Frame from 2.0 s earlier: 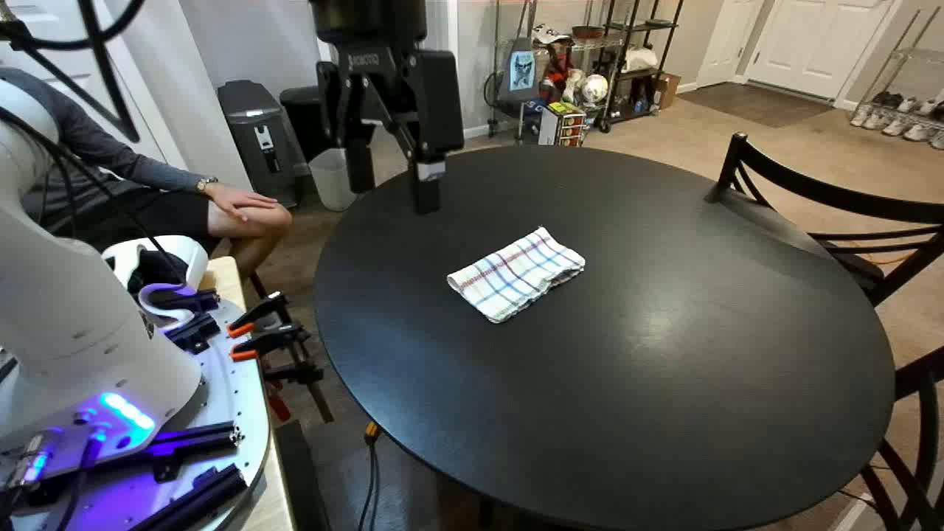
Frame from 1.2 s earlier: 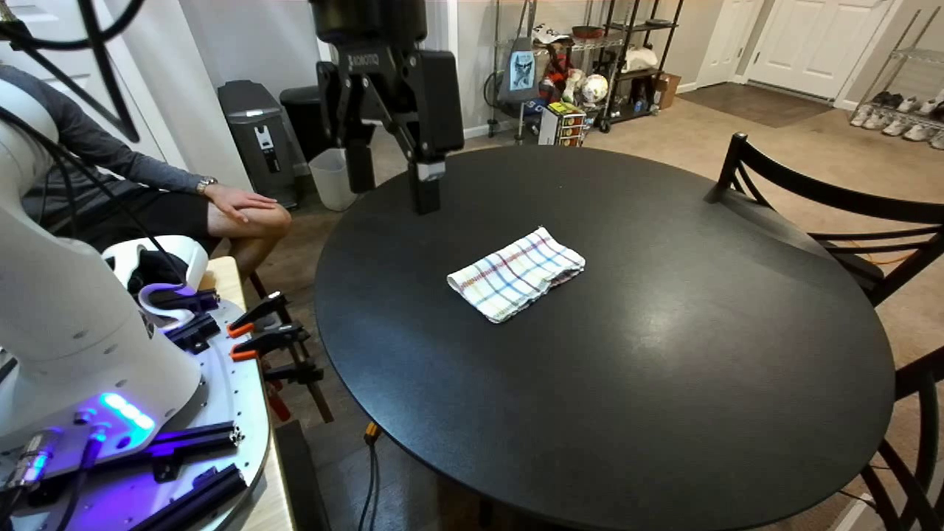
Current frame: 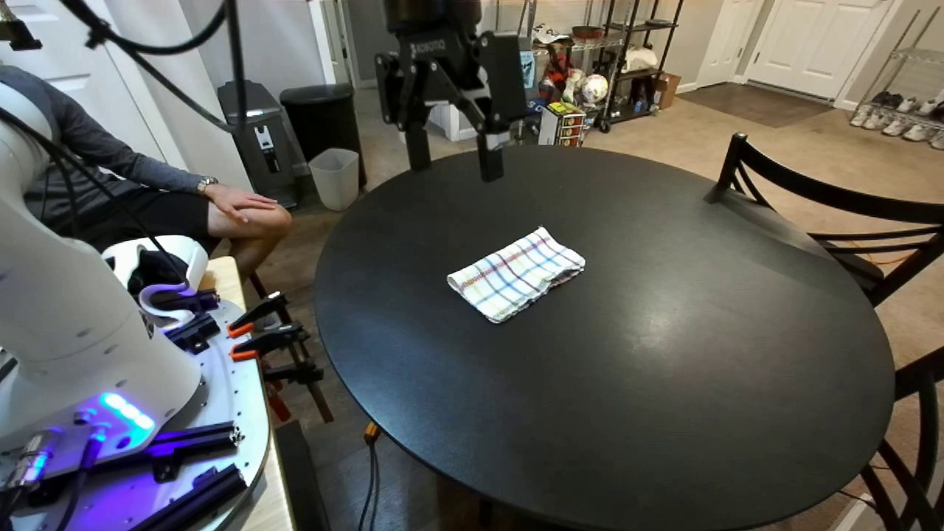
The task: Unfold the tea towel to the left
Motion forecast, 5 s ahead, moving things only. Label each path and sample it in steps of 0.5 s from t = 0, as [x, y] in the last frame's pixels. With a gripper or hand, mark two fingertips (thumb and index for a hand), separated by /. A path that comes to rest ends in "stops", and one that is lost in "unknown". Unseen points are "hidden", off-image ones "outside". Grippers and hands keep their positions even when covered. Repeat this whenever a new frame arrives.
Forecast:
human hand on the left: outside [32, 180]/[44, 181] [55, 194]/[77, 197] [83, 215]/[108, 219] [96, 227]/[119, 234] [105, 235]/[125, 242] [111, 216]/[133, 222] outside outside outside outside
gripper: [488, 180]/[424, 172] [559, 178]/[494, 169] [577, 182]/[521, 167] [594, 197]/[544, 179] [592, 230]/[549, 205] [576, 245]/[537, 217] [577, 252]/[540, 224] [584, 254]/[547, 227] [583, 257]/[546, 230] [586, 273]/[550, 244] [577, 283]/[544, 251]

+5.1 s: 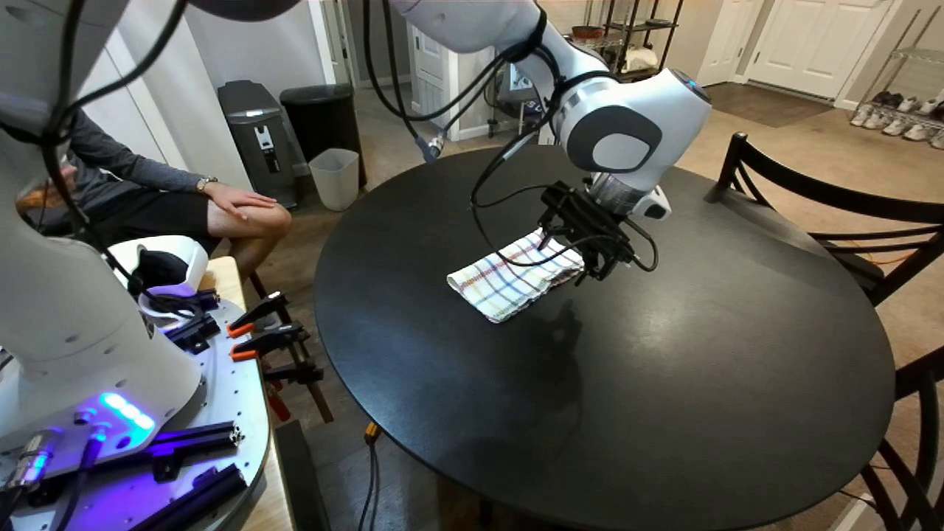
gripper: [576, 284]/[542, 252] [562, 283]/[532, 251] [566, 279]/[536, 247] [567, 277]/[538, 245] [561, 277]/[534, 243] [550, 271]/[532, 248] [542, 264]/[537, 258] [540, 260]/[539, 259] [542, 240]/[542, 239] [554, 225]/[554, 225] [570, 222]/[570, 221]

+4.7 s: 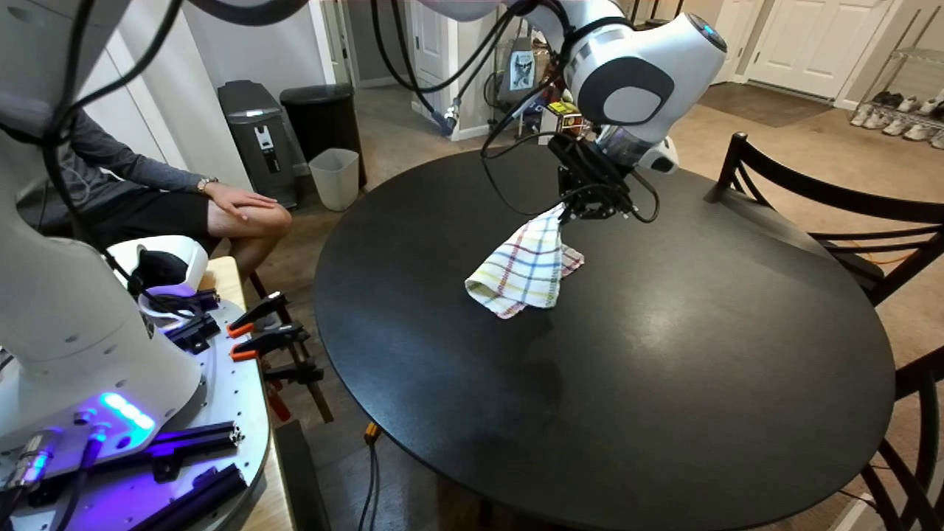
white plaid tea towel: [525, 267] [527, 268] [528, 270] [533, 264] [538, 261] [538, 261] [533, 259] [524, 256] [514, 254] [501, 254] [490, 257]
human hand on the left: outside outside outside outside outside outside [44, 57]/[58, 61] [51, 55]/[68, 59] [58, 54]/[77, 57] [67, 56]/[88, 59] [77, 60]/[98, 65]
gripper: [563, 223]/[562, 222] [570, 223]/[570, 222] [548, 232]/[547, 231] [555, 221]/[555, 221] [571, 213]/[570, 212] [542, 218]/[542, 218] [514, 214]/[514, 214] [482, 216]/[481, 216] [469, 219]/[469, 219] [456, 209]/[455, 209] [464, 210]/[462, 209]

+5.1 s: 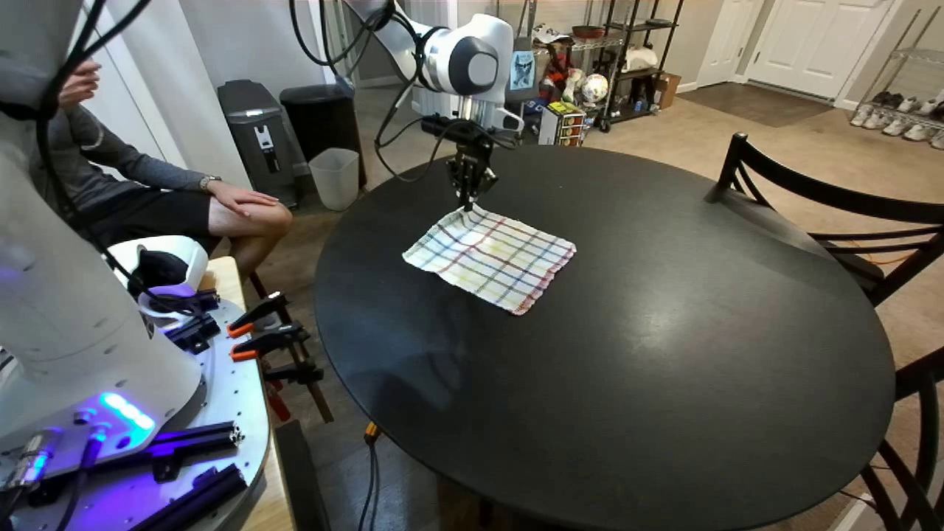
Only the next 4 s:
gripper: [468, 211]/[463, 209] [485, 209]/[466, 200] [504, 191]/[475, 177] [521, 193]/[492, 178] [531, 190]/[500, 173] [533, 180]/[502, 164] [535, 171]/[502, 157] [543, 153]/[509, 140] [545, 147]/[510, 137]

